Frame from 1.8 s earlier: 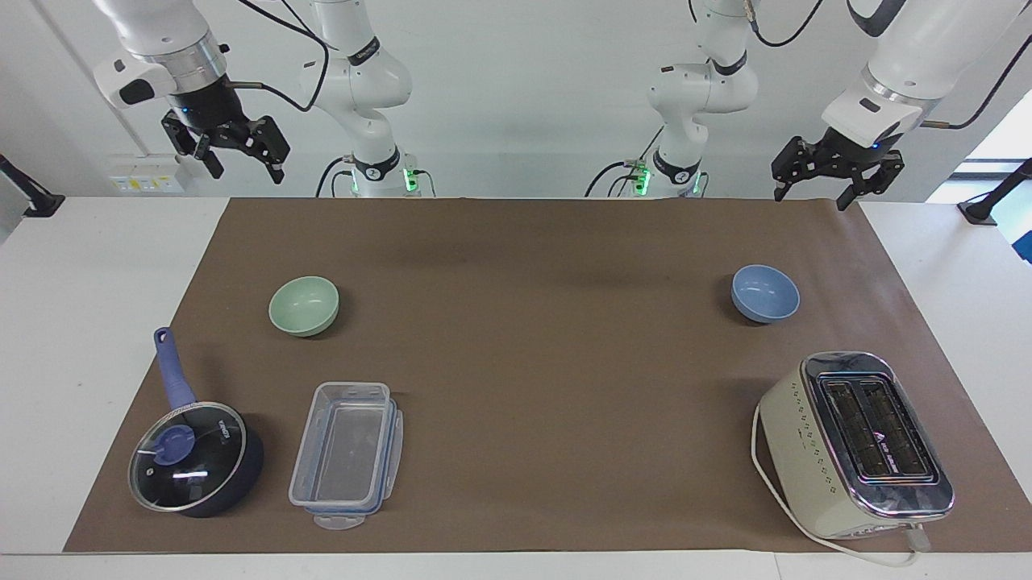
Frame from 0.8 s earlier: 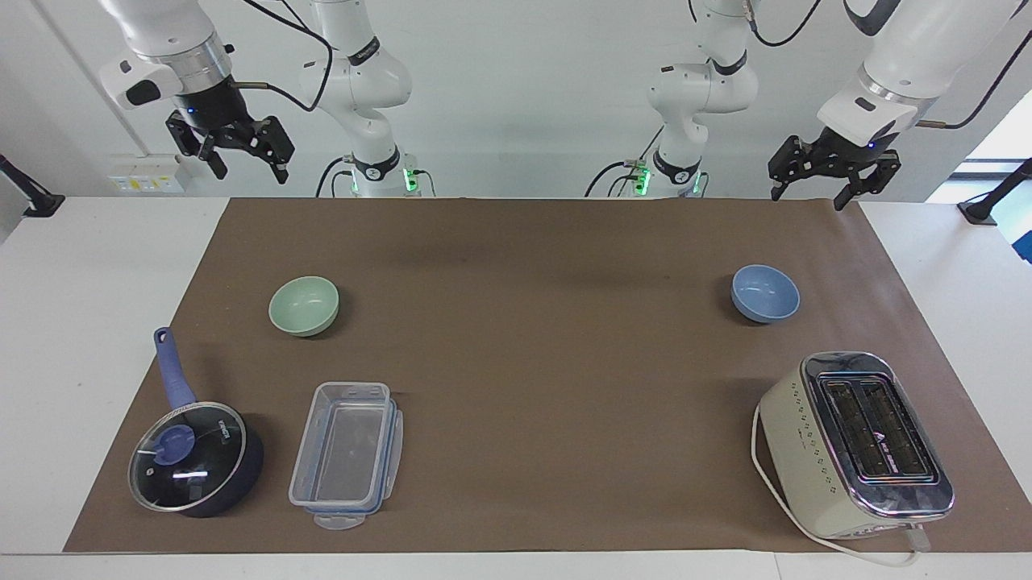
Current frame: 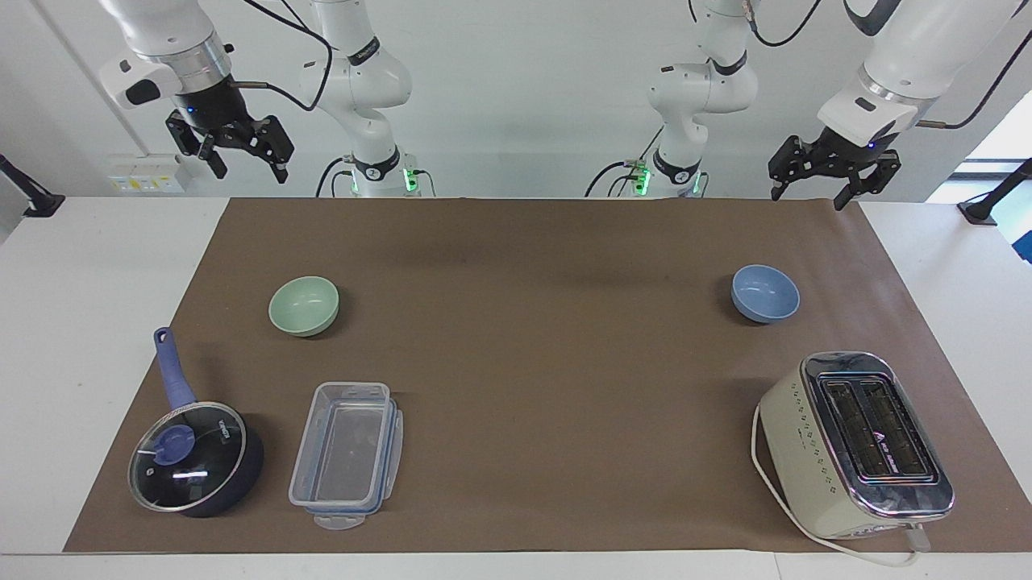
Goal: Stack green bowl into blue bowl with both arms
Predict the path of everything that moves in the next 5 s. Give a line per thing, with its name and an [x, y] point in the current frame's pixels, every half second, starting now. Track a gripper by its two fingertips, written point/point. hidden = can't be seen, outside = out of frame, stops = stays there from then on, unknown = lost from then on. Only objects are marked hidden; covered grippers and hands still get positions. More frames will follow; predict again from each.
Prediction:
robot's left gripper: [779, 196]/[837, 204] [780, 196]/[838, 204] [781, 196]/[839, 204] [780, 197]/[839, 205] [780, 197]/[838, 205] [786, 199]/[842, 206] [805, 211]/[857, 220] [821, 231]/[869, 243] [823, 252]/[867, 265] [816, 279]/[857, 291] [796, 297]/[827, 306]

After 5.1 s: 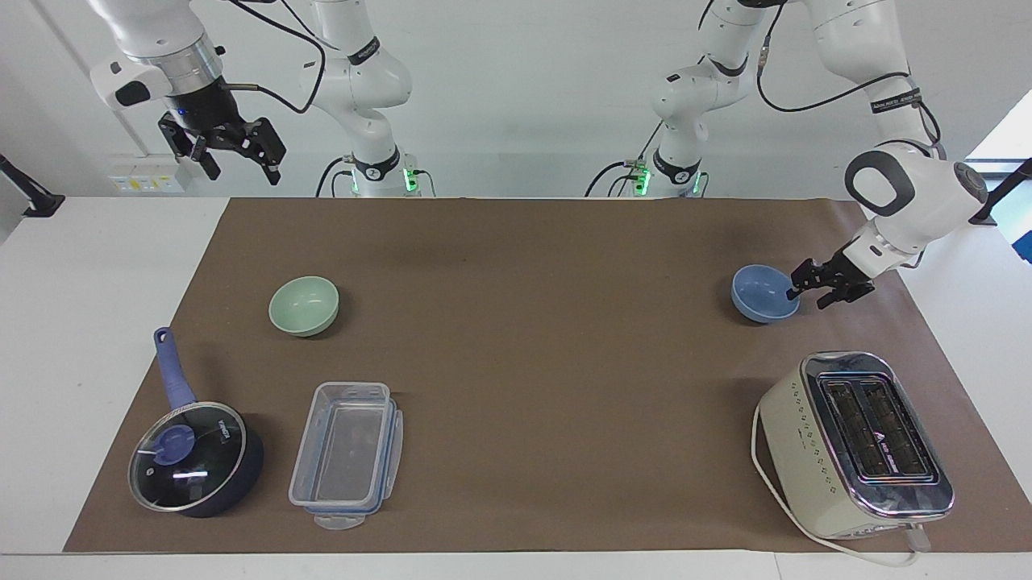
blue bowl: [764, 293] [764, 293] [761, 287] [748, 273] [706, 265] [632, 269] [570, 282] [559, 290] stops
robot's left gripper: [792, 298]/[822, 306] [786, 297]/[802, 302] [787, 298]/[788, 299] [777, 286]/[779, 286] [734, 275]/[736, 276] [658, 278]/[659, 279] [589, 286]/[590, 286] [586, 294]/[588, 294] [585, 298]/[587, 298] [578, 298]/[594, 298] [591, 280]/[632, 285]
robot's right gripper: [217, 176]/[273, 180] [217, 176]/[273, 181] [216, 175]/[272, 181] [215, 175]/[271, 181] [215, 175]/[270, 181] [215, 175]/[270, 181] [214, 175]/[270, 181] [214, 175]/[270, 181] [214, 175]/[270, 181] [213, 176]/[269, 181] [227, 211]/[281, 216]

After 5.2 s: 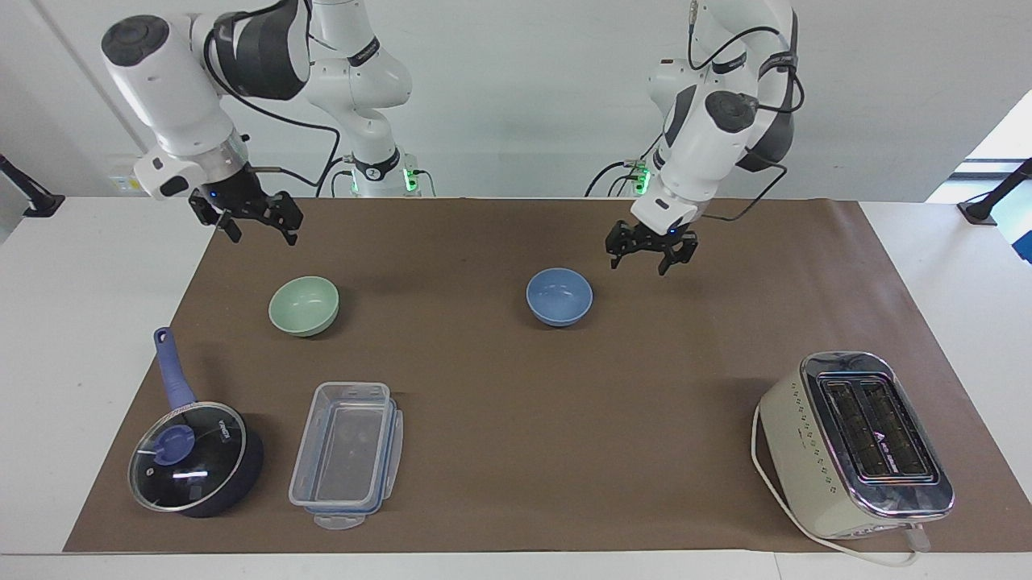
green bowl: [303, 306] [303, 306] [303, 306] [304, 306] [305, 310] [302, 293] [349, 276] [425, 266] [505, 263] [554, 265] [561, 275]
robot's left gripper: [613, 268]/[657, 274] [697, 243]/[749, 252] [752, 199]/[811, 208] [753, 209]/[812, 218] [754, 202]/[813, 212] stops
robot's right gripper: [239, 236]/[291, 239] [257, 298]/[303, 299] [253, 308]/[297, 305] [264, 311]/[291, 310] [275, 313]/[277, 313] [269, 299]/[271, 299] [280, 275]/[282, 275] [376, 268]/[378, 267] [480, 264]/[482, 264] [523, 266]/[526, 266] [529, 276]/[531, 276]

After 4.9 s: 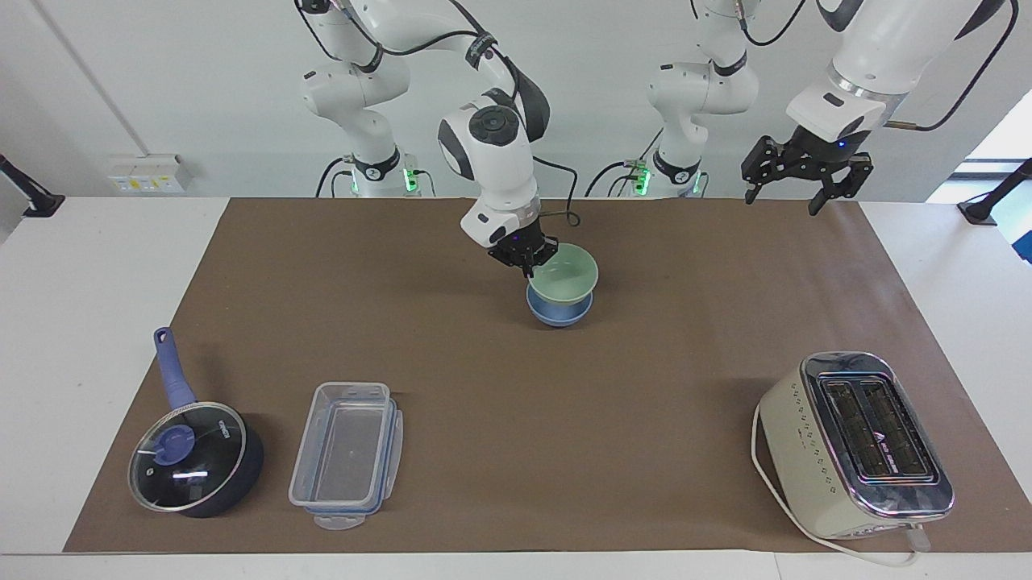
robot's right gripper: [528, 275]/[530, 275] [531, 287]/[533, 287] [529, 288]/[531, 288] [527, 288]/[529, 288] [530, 287]/[532, 286] [530, 287]/[532, 287] [529, 290]/[532, 290] [528, 291]/[530, 291] [526, 291]/[532, 291] [510, 291]/[540, 291] [440, 283]/[489, 286]

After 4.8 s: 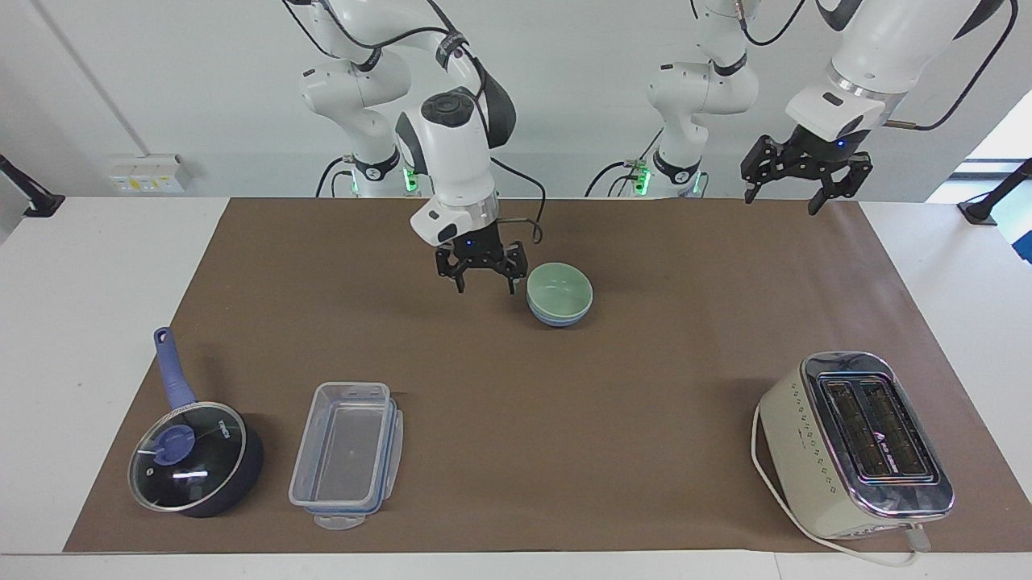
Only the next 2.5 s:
robot's right gripper: [464, 290]/[511, 291] [412, 261]/[464, 267] [367, 225]/[419, 234] [270, 192]/[327, 201] [222, 175]/[281, 179] [204, 181]/[258, 185]

